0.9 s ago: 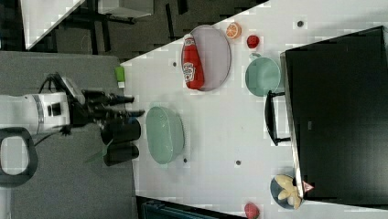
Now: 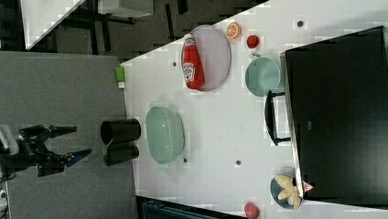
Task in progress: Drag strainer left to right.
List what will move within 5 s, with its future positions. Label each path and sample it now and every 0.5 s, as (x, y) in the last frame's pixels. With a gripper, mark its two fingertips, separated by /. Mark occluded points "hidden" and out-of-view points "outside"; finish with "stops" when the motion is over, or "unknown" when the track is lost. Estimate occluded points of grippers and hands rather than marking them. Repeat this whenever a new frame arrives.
green oval strainer: (165, 134) (165, 134) (165, 134) (165, 134) (165, 135) (165, 135) (171, 135) (181, 134) (193, 132) (207, 129) (220, 127)
black robot gripper: (76, 129)/(92, 151) (104, 128)/(114, 150) (131, 128)/(137, 149) (158, 128)/(160, 149) (164, 126)/(165, 148) (168, 125)/(170, 148) (176, 123)/(179, 147) (188, 120)/(190, 145) (202, 117)/(204, 143) (217, 114)/(219, 141) (231, 111)/(233, 139)

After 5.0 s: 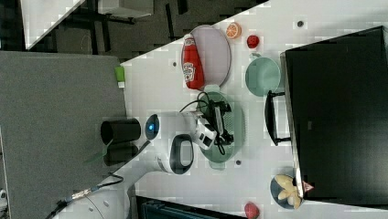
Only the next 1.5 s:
green oval strainer: (220, 127) (225, 128) stops
black robot gripper: (231, 111)/(233, 139) (228, 113)/(232, 140) (219, 115)/(226, 140) (153, 114)/(169, 132)

